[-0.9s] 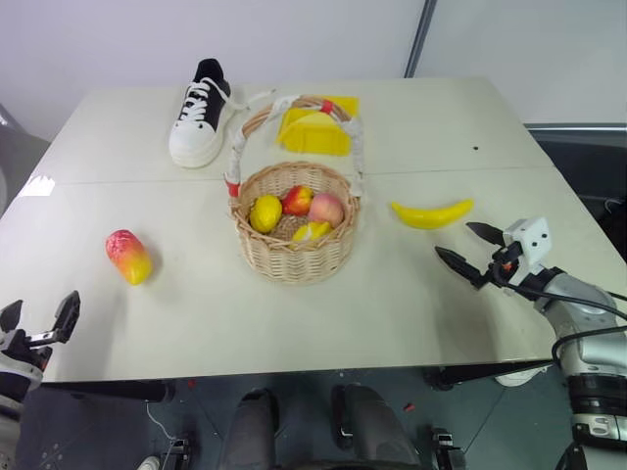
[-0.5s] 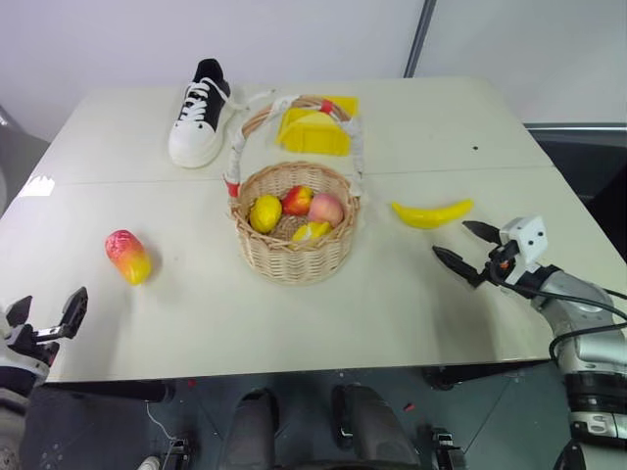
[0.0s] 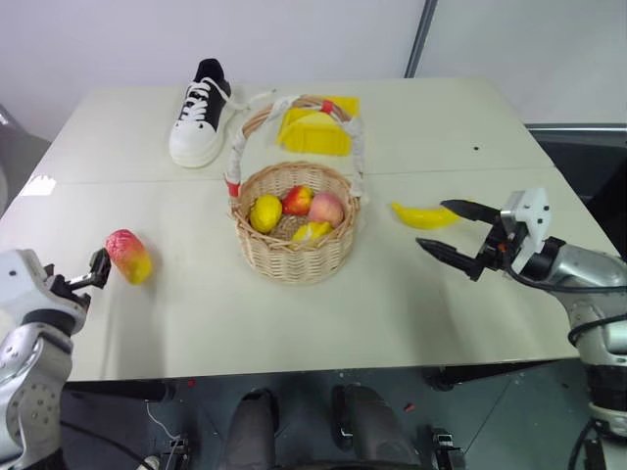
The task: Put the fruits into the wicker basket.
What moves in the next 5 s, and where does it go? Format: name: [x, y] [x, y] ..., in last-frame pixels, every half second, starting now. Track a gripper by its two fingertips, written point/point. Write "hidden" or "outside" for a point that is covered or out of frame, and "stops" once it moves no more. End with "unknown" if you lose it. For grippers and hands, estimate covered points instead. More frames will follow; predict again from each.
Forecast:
red and yellow mango: [128, 257] [128, 257] [131, 255] [101, 204] [252, 199] [284, 217] [284, 224] stops
yellow banana: [432, 215] [432, 215] [432, 215] [432, 215] [432, 215] [432, 215] [432, 215] [416, 212] [329, 212] [283, 215] [288, 216]
left gripper: [52, 264]/[104, 248] [102, 246]/[140, 233] [117, 258]/[150, 250] [80, 216]/[123, 211] [226, 199]/[261, 219] [267, 189]/[298, 223] [298, 211]/[322, 262] [292, 223]/[316, 273] [238, 224]/[265, 265] [219, 222]/[248, 260] [230, 214]/[260, 253]
right gripper: [414, 238]/[440, 203] [328, 282]/[334, 216] [309, 306]/[312, 236] [320, 291]/[328, 225] [336, 261]/[349, 203] [370, 238]/[391, 194] [407, 232]/[424, 193] [408, 224]/[414, 204] [334, 230]/[336, 202] [291, 232]/[290, 190] [311, 221]/[326, 166]

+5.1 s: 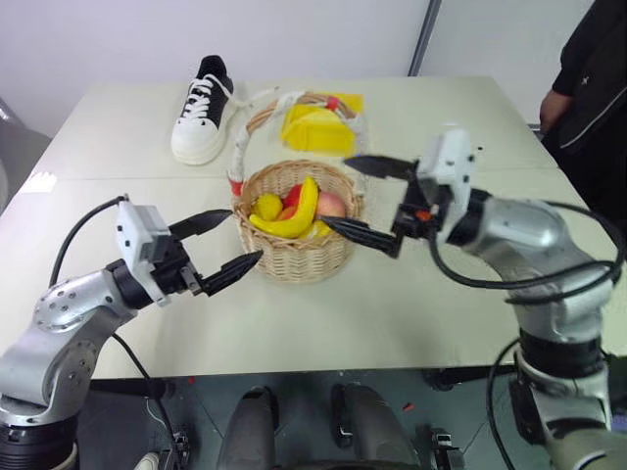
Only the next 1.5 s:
red and yellow mango: [284, 224] [284, 224] [325, 197] [434, 174]
yellow banana: [292, 216] [286, 217] [340, 194] [448, 168]
wicker basket: [296, 208] [293, 208] [351, 183] [455, 163]
yellow lemon: [265, 210] [261, 211] [308, 187] [418, 162]
red and yellow apple: [298, 201] [294, 200] [337, 179] [449, 165]
pink peach: [326, 210] [323, 209] [371, 192] [472, 181]
yellow starfruit: [312, 234] [311, 233] [362, 212] hidden
left gripper: [233, 211]/[264, 252] [243, 207]/[274, 247] [251, 211]/[280, 252] [260, 206]/[288, 244]
right gripper: [320, 217]/[342, 161] [335, 175]/[364, 158] [413, 142]/[434, 140] [514, 139]/[533, 143]

